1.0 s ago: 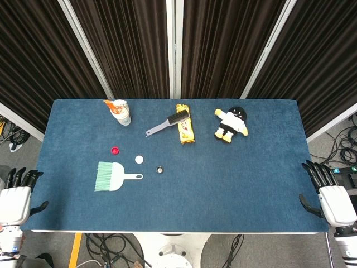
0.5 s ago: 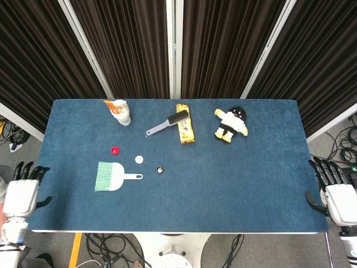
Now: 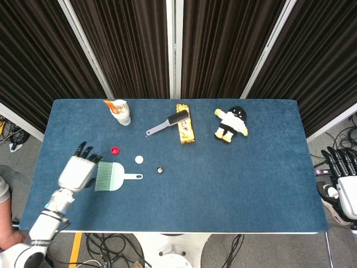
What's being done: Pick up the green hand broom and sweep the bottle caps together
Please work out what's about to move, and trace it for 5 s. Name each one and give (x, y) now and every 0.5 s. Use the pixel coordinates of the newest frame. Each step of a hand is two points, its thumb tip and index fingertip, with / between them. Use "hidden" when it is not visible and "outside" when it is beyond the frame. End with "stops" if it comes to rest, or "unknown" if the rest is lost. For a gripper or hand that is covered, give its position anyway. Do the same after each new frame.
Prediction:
green hand broom: (114, 176) (114, 176) (114, 176) (114, 176) (114, 176) (117, 178) (119, 167) (99, 147) (102, 145) (123, 151) (146, 162)
left robot hand: (95, 180)/(103, 157) (126, 176)/(133, 165) (137, 177)/(142, 167) (136, 178)/(141, 168) (136, 179)/(142, 170) (138, 180)/(144, 171) (130, 170)/(137, 160) (106, 145)/(106, 133) (110, 141)/(110, 130) (133, 148)/(133, 136) (155, 160)/(158, 148)
right robot hand: (319, 184)/(322, 151) (319, 184)/(321, 151) (320, 185)/(324, 153) (321, 186)/(325, 154) (322, 188)/(327, 155) (323, 189)/(327, 156) (325, 190)/(330, 158) (325, 191)/(331, 159) (324, 192)/(329, 160) (324, 192)/(330, 160) (326, 194)/(332, 161)

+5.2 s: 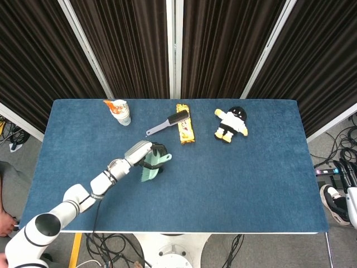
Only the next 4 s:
green hand broom: (153, 166) (148, 147) (147, 146) (158, 150) (163, 145) (164, 140) (167, 147) (163, 154) (136, 150)
red bottle cap: hidden hidden (150, 151) hidden hidden (162, 154) (163, 156) hidden (167, 165)
white bottle cap: hidden (153, 164) (153, 164) hidden (161, 165) stops
left robot hand: (162, 164)/(166, 152) (155, 142)/(155, 130) (155, 141)/(155, 130) (166, 146)/(167, 134) (170, 140)/(169, 128) (169, 132)/(167, 121) (172, 139)/(170, 128) (169, 147)/(168, 136) (144, 145)/(145, 135)

